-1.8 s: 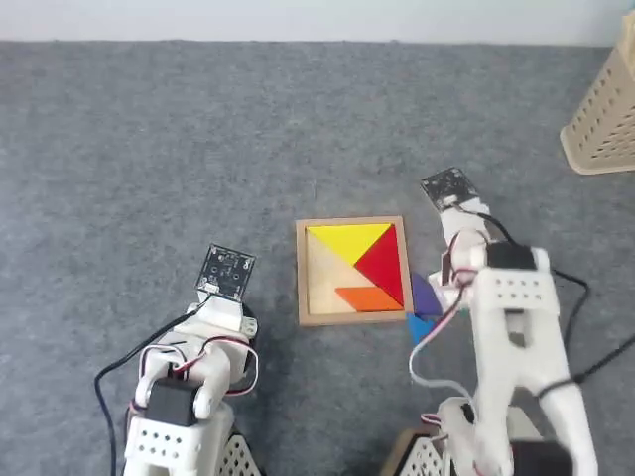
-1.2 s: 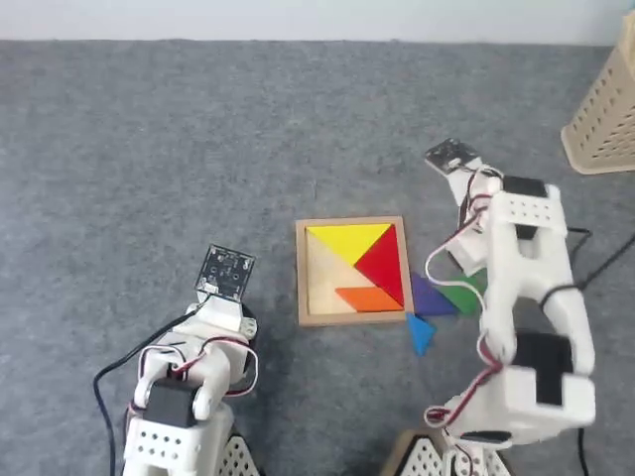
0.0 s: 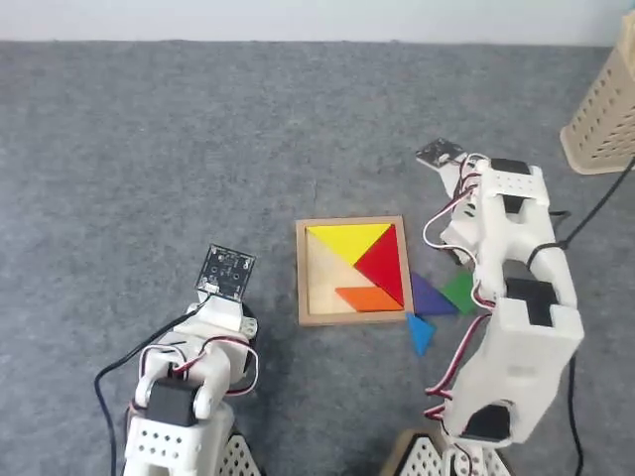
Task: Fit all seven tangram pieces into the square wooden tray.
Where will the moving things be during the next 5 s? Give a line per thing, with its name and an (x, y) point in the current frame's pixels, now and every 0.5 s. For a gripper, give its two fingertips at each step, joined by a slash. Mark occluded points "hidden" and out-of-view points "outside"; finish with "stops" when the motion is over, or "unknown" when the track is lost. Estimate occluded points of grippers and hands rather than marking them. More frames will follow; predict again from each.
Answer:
right gripper: (466, 261)/(483, 245) (403, 245)/(419, 230) (355, 268)/(367, 250) (354, 268)/(366, 250) (353, 269)/(365, 251) (348, 275)/(359, 257) (347, 267)/(360, 249) (344, 262)/(361, 245) (332, 265)/(348, 250) (321, 260)/(336, 246) (319, 266)/(333, 253)

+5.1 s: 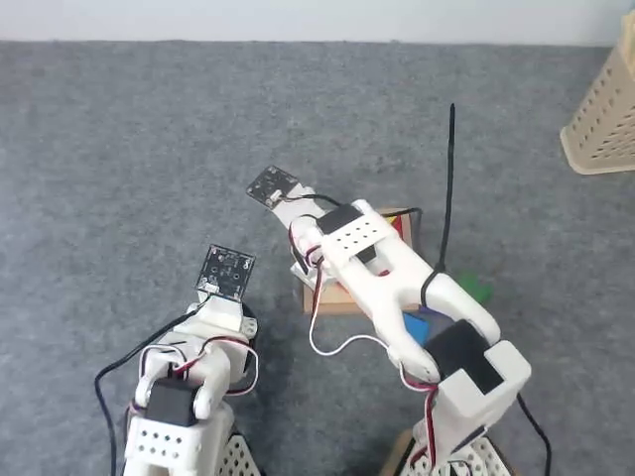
right gripper: (319, 268)/(332, 255) (319, 268)/(332, 255) (323, 269)/(336, 257) (327, 263)/(340, 254) (330, 254)/(343, 248) (323, 244)/(336, 238) (321, 245)/(334, 239) (341, 239)/(354, 233) (339, 248)/(352, 242) (338, 256)/(351, 250) (350, 252)/(363, 246)

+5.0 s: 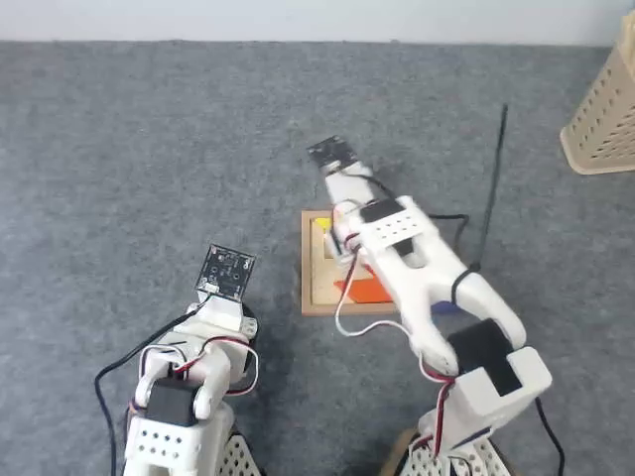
small tan triangle: (338, 251) (334, 256) (325, 272) (325, 272) (325, 272) hidden (337, 272) (338, 272) (337, 272) (336, 275) hidden
right gripper: (350, 252)/(363, 246) (345, 255)/(358, 249) (323, 261)/(336, 253) (329, 258)/(342, 250) (330, 264)/(342, 256) (334, 270)/(347, 263) (344, 266)/(357, 259) (343, 261)/(356, 254) (344, 262)/(357, 255) (353, 275)/(366, 268) (343, 275)/(356, 267)

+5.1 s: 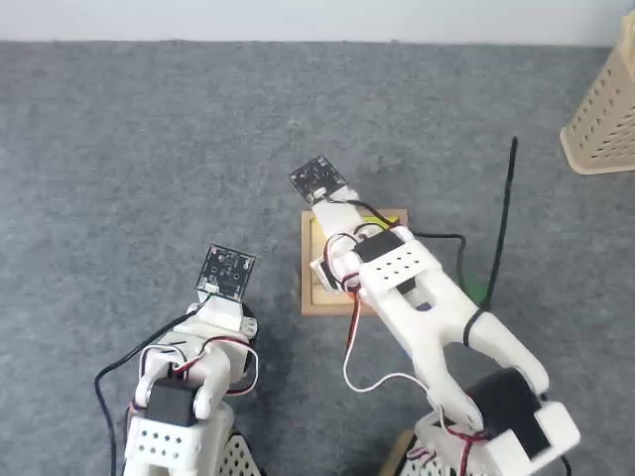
green square: (470, 292) hidden hidden hidden hidden hidden hidden hidden hidden (477, 266) hidden
purple triangle: (432, 297) hidden hidden hidden (432, 297) (432, 295) (438, 287) (444, 277) stops
right gripper: (340, 274)/(353, 266) (354, 276)/(367, 269) (371, 274)/(384, 268) (390, 277)/(404, 272) (448, 271)/(465, 264) (453, 289)/(477, 270) (462, 290)/(489, 267) (469, 277)/(495, 256) (469, 267)/(496, 249) (428, 261)/(456, 245) (345, 257)/(372, 239)

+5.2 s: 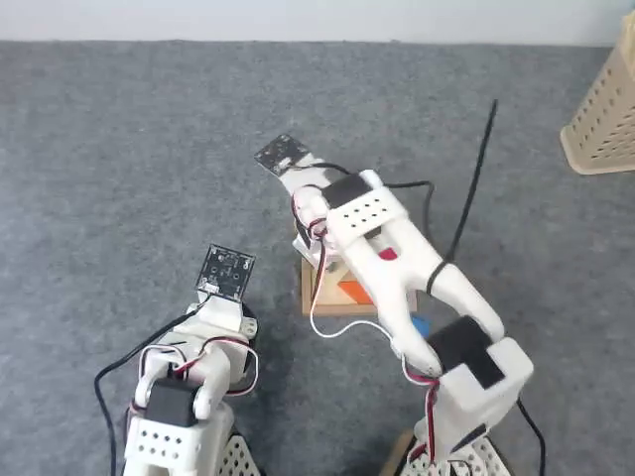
right gripper: (320, 262)/(346, 243) (321, 264)/(347, 245) (319, 266)/(345, 247) (319, 266)/(346, 246) (320, 264)/(348, 244) (325, 256)/(353, 237) (343, 252)/(371, 235) (411, 264)/(437, 252) (447, 275)/(473, 263) (436, 280)/(465, 265) (434, 273)/(466, 259)

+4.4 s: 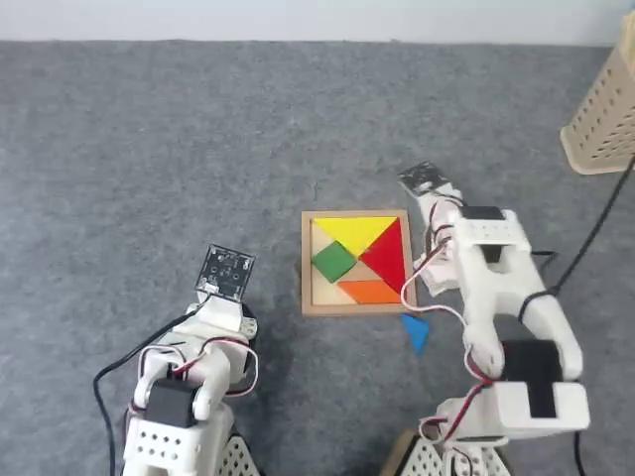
purple triangle: hidden hidden (446, 271) (448, 270) (451, 265) (453, 260) hidden hidden (451, 269) (449, 270) (445, 272)
right gripper: (437, 282)/(465, 266) (434, 275)/(466, 260) (432, 268)/(466, 255) (432, 271)/(463, 259) (440, 266)/(466, 257) (444, 257)/(469, 251) (440, 251)/(469, 243) (428, 268)/(465, 256) (427, 276)/(464, 266) (431, 272)/(463, 264) (430, 271)/(461, 262)

